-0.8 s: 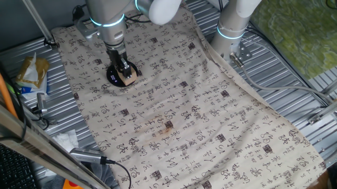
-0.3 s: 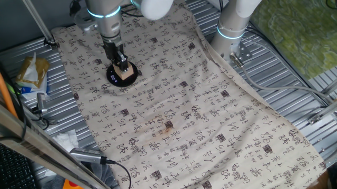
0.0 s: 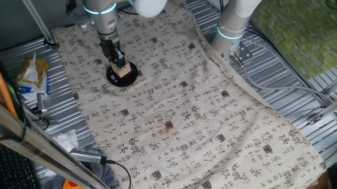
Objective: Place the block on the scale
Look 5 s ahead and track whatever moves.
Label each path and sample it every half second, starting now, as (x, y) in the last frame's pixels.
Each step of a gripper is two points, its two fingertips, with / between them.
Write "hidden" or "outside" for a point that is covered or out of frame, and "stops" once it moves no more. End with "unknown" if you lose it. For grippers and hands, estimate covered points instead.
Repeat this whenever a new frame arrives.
gripper: (120, 70)/(112, 63) (118, 69)/(110, 62) (118, 70)/(110, 64) (118, 71)/(110, 65) (118, 73)/(110, 66) (119, 74)/(110, 68) (119, 75)/(111, 68) (117, 75)/(109, 69) (112, 78)/(103, 69) (105, 81)/(96, 70) (96, 84)/(89, 72)

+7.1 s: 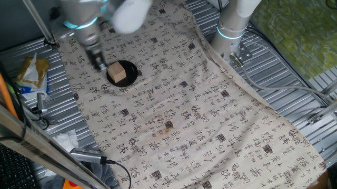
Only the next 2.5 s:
gripper: (103, 73)/(103, 73) (115, 67)/(115, 67) stops

